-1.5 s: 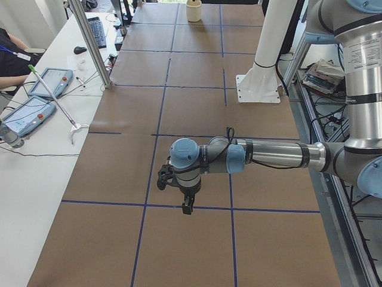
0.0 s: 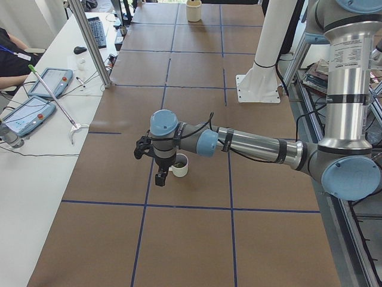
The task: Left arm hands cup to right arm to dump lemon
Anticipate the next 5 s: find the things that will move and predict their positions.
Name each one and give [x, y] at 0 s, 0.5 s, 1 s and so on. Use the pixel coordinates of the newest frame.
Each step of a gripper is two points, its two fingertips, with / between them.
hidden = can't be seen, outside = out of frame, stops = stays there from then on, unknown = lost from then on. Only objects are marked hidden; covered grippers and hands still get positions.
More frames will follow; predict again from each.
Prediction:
white cup with handle: [179, 166] [179, 166] [179, 166] [179, 166] [179, 166] [179, 166] [179, 163] [174, 148] [166, 120] [164, 97] [168, 80]
robot's left gripper: [162, 184]/[170, 166] [171, 178]/[175, 161] [173, 178]/[176, 162] [175, 180]/[178, 165] [176, 175]/[177, 169] [177, 172]/[178, 167] [179, 168]/[179, 168] [174, 155]/[174, 154] [167, 123]/[167, 122] [165, 96]/[165, 96] [172, 80]/[171, 80]
robot's right gripper: [192, 2]/outside [193, 2]/outside [193, 2]/outside [193, 2]/outside [193, 2]/outside [193, 3]/outside [193, 2]/outside [187, 1]/outside [178, 5]/[172, 0] [172, 13]/[164, 10] [178, 36]/[168, 33]

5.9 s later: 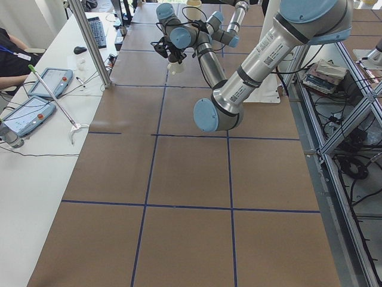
white cup with handle: [175, 66] [181, 62] [183, 59] [185, 57] [186, 56] [186, 57] [187, 58] [182, 50] [180, 40] [184, 25] [188, 9]
robot's left gripper: [180, 64]/[180, 63] [186, 60]/[185, 60] [189, 57]/[188, 57] [190, 54]/[189, 54] [190, 53]/[190, 53] [192, 53]/[188, 49] [191, 63]/[183, 53] [185, 91]/[181, 80] [176, 114]/[178, 102] [172, 136]/[178, 123] [176, 139]/[179, 125]
robot's right gripper: [191, 56]/[180, 51] [191, 57]/[180, 51] [191, 57]/[180, 51] [191, 57]/[180, 51] [191, 58]/[181, 52] [193, 60]/[183, 54] [193, 61]/[183, 55] [188, 59]/[180, 54] [178, 49]/[173, 43] [177, 29]/[174, 23] [186, 13]/[183, 8]

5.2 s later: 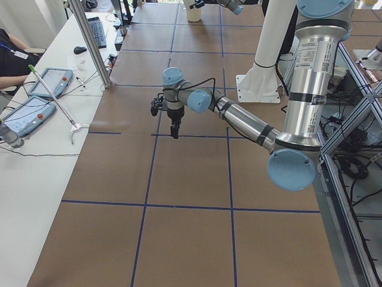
robot's right gripper: [189, 8]/[186, 4] [193, 1]/[191, 0] outside/[193, 1] outside/[192, 1] outside outside outside outside outside outside outside

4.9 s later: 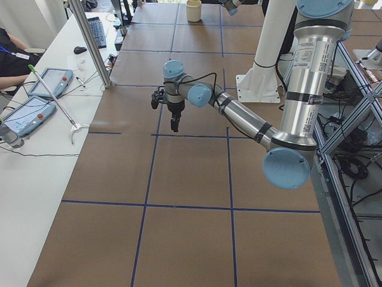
white cup with handle: hidden hidden hidden hidden [165, 6] hidden hidden [176, 63] stops
robot's left gripper: [176, 132]/[179, 118] [176, 132]/[179, 119] [176, 133]/[179, 119] [177, 132]/[180, 118] [178, 122]/[182, 109] [173, 108]/[178, 95] [172, 96]/[174, 84] [172, 80]/[171, 68] [172, 73]/[170, 63] [175, 72]/[173, 64] [178, 72]/[176, 65]
robot's right gripper: outside outside outside outside [169, 8]/[167, 4] [167, 36]/[163, 30] [174, 60]/[168, 51] [176, 72]/[171, 62] [178, 72]/[174, 63] stops

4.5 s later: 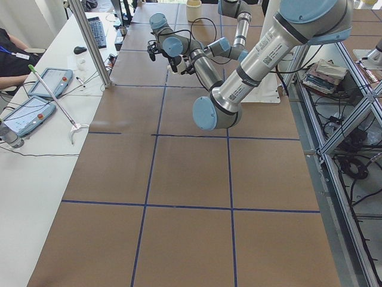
white cup with handle: [177, 65] [177, 66] [178, 66] [179, 67] [179, 68] [179, 68] [180, 69] [174, 74] [166, 86] [158, 100] [157, 118]
robot's left gripper: [176, 72]/[173, 64] [178, 72]/[176, 65] [179, 72]/[177, 65] [180, 72]/[178, 66] [180, 70]/[179, 68] [180, 70]/[180, 69] [180, 71]/[179, 70] [176, 74]/[175, 74] [158, 81]/[158, 80] [152, 99]/[152, 98] [154, 119]/[154, 118]
robot's right gripper: [179, 73]/[176, 64] [180, 73]/[176, 64] [181, 74]/[177, 65] [181, 74]/[177, 65] [181, 74]/[177, 65] [181, 74]/[177, 65] [182, 74]/[177, 64] [182, 75]/[178, 64] [182, 75]/[178, 64] [178, 72]/[173, 62] [167, 68]/[162, 58]

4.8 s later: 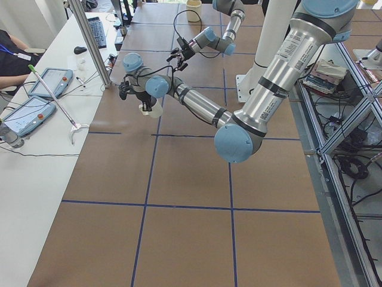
white cup with handle: [153, 108] [162, 133] [170, 147] [176, 155] [180, 157] [182, 160] [183, 161] [183, 161] hidden hidden hidden
robot's left gripper: [151, 111]/[151, 110] [160, 133]/[160, 133] [167, 153]/[168, 152] [174, 157]/[174, 157] [178, 159]/[178, 159] [180, 163]/[180, 162] [183, 166]/[186, 157] [178, 177]/[184, 160] [186, 189]/[191, 169] [196, 198]/[201, 177] [197, 200]/[201, 178]
robot's right gripper: [171, 71]/[166, 61] [164, 60]/[160, 52] [165, 42]/[162, 36] [169, 27]/[166, 22] [173, 19]/[171, 15] [175, 18]/[173, 14] [177, 17]/[175, 12] [185, 11]/[183, 7] [195, 4]/outside stops

